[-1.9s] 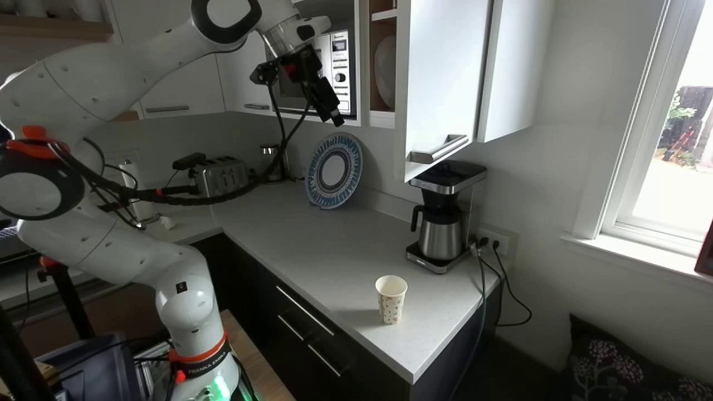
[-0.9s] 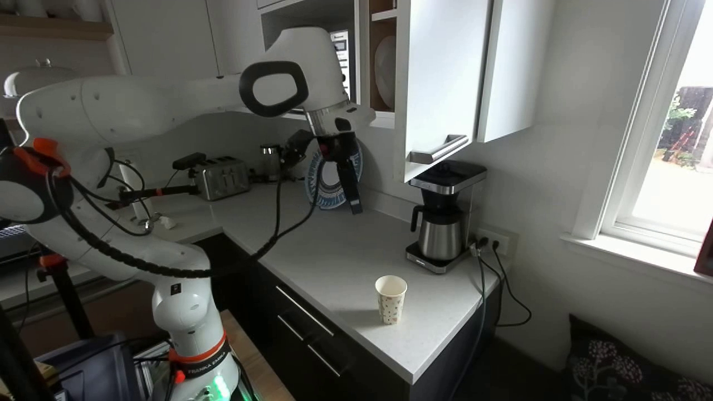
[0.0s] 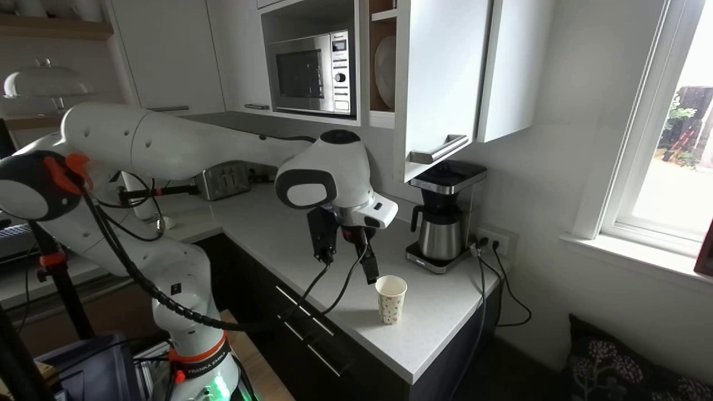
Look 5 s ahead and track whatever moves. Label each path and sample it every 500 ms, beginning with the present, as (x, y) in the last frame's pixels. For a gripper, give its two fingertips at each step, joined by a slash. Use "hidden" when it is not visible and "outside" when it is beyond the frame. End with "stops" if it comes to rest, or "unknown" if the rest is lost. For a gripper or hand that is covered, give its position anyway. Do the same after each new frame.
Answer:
patterned paper cup: (391, 300) (391, 300) (391, 300) (390, 300) (388, 301) (388, 302) (388, 292) (382, 241) (370, 167) (378, 100) (394, 79)
gripper: (373, 283)/(363, 259) (384, 296)/(373, 271) (388, 309)/(379, 284) (392, 314)/(383, 290) (391, 314)/(387, 299) (390, 307)/(390, 306) (394, 298)/(393, 297) (382, 246)/(382, 245) (372, 161)/(372, 160) (379, 88)/(378, 87) (399, 63)/(398, 63)

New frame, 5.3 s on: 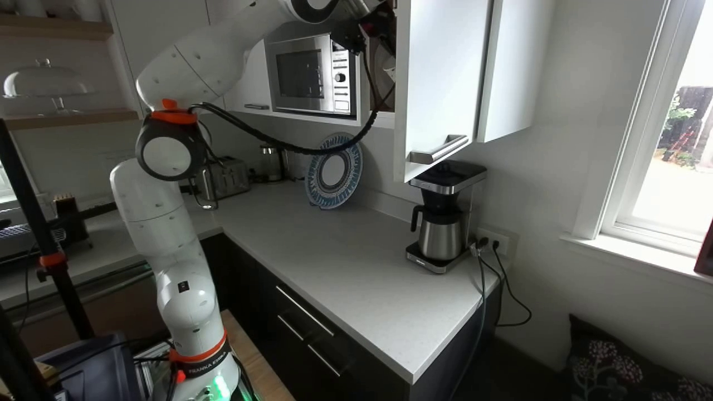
gripper: (409, 67)/(409, 67) (419, 74)/(418, 73) (423, 85)/(417, 82) (428, 91)/(414, 83) (436, 91)/(421, 83) (440, 91)/(430, 86) (439, 83)/(423, 74) (438, 89)/(429, 83) (427, 90)/(427, 89) (415, 90)/(415, 90) (420, 98)/(416, 89)

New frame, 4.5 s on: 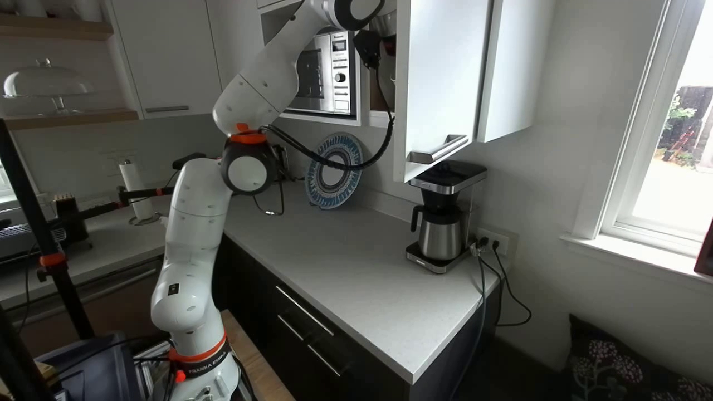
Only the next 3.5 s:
gripper: (415, 90)/(414, 90) (421, 98)/(416, 89) (422, 95)/(414, 79) (421, 94)/(413, 79) (423, 87)/(413, 72) (422, 80)/(412, 66) (407, 64)/(394, 53) (391, 52)/(372, 49)

